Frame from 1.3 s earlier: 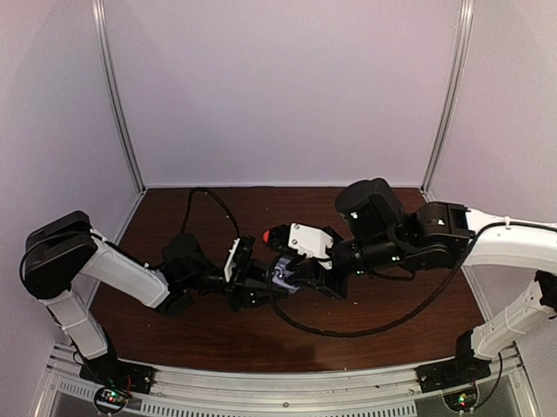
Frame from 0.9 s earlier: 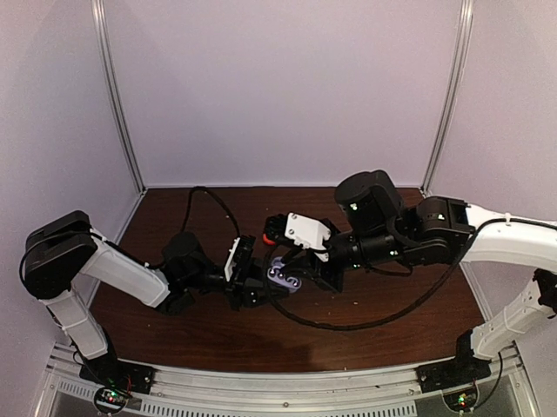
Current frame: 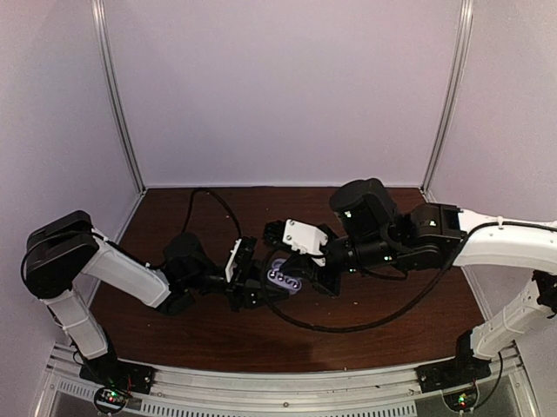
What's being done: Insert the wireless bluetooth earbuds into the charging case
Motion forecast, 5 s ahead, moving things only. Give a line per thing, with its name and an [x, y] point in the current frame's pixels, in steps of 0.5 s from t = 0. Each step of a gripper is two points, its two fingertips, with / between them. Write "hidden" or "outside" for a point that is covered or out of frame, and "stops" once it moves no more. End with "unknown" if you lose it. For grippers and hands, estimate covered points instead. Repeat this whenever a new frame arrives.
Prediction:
lavender earbud charging case: [284, 276] [283, 278] [283, 276] [282, 271] [281, 267] [281, 266] [280, 267] [278, 268] [278, 268] [280, 263] [302, 243]
left gripper: [289, 295]/[280, 275] [289, 296]/[280, 277] [289, 294]/[280, 275] [288, 290]/[279, 270] [286, 285]/[277, 265] [286, 284]/[277, 264] [285, 284]/[277, 264] [284, 283]/[276, 263] [284, 283]/[276, 263] [281, 281]/[274, 260] [263, 259]/[252, 236]
right gripper: [279, 271]/[281, 268] [278, 277]/[280, 273] [281, 276]/[287, 260] [288, 272]/[296, 247] [289, 294]/[293, 267] [292, 279]/[297, 250] [290, 278]/[294, 251] [286, 283]/[289, 259] [280, 284]/[284, 261] [283, 278]/[289, 258] [302, 255]/[309, 242]

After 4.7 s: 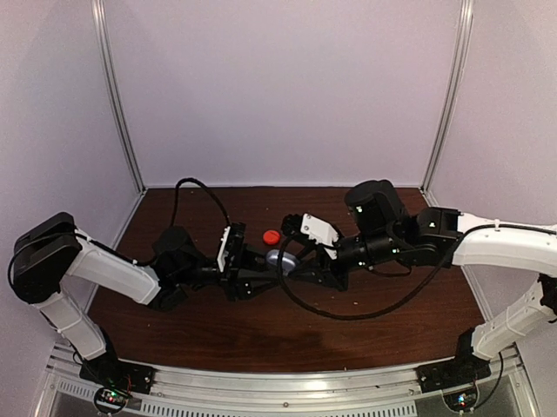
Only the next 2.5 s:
lavender earbud charging case: [282, 261] [313, 233] [299, 234] stops
left gripper: [280, 281]/[273, 259] [254, 248]/[241, 224] [236, 243]/[241, 227] [229, 240]/[236, 225] [222, 236]/[228, 221] [215, 232]/[220, 216]
right gripper: [285, 275]/[292, 256] [311, 245]/[318, 235] [297, 244]/[304, 234] [302, 238]/[306, 227] [320, 230]/[319, 220] [339, 223]/[332, 212]

